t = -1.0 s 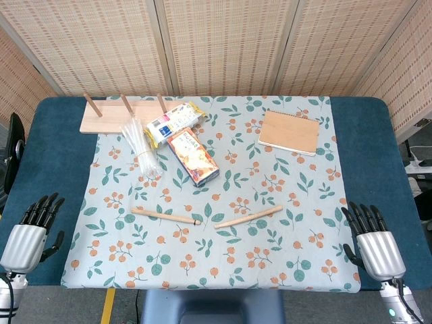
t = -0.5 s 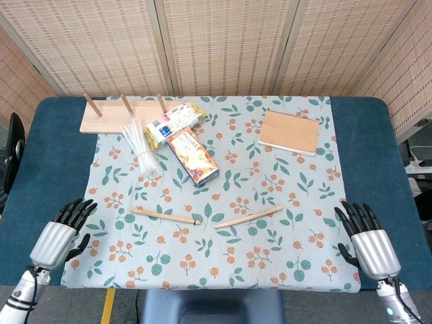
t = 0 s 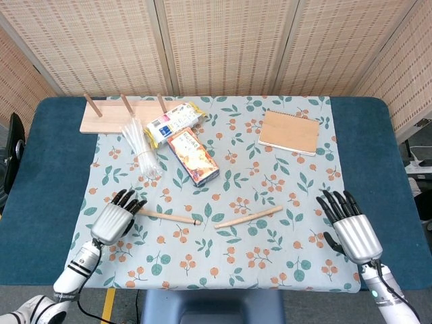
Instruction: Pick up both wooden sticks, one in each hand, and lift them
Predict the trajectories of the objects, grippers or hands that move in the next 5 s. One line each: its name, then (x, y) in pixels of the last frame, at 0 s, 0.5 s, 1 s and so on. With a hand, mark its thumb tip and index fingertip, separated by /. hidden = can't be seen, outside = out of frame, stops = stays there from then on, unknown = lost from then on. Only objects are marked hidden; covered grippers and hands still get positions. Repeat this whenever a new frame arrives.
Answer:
wooden stick with black band: (166, 216) (166, 216) (166, 217) (165, 218) (164, 217) (159, 214) (147, 209) (141, 208) (140, 209) (139, 208) (137, 202)
left robot hand: (133, 220)/(145, 201) (144, 222)/(156, 202) (147, 222)/(156, 207) (146, 222)/(154, 209) (145, 222)/(153, 209) (140, 220)/(147, 207) (126, 216)/(131, 203) (121, 214)/(126, 203) (121, 215)/(125, 203) (121, 214)/(125, 203) (120, 210)/(123, 199)
right robot hand: (325, 233)/(317, 198) (325, 235)/(316, 199) (326, 237)/(317, 202) (328, 238)/(318, 202) (325, 238)/(315, 203) (309, 235)/(296, 204) (278, 225)/(264, 206) (259, 220)/(252, 208) stops

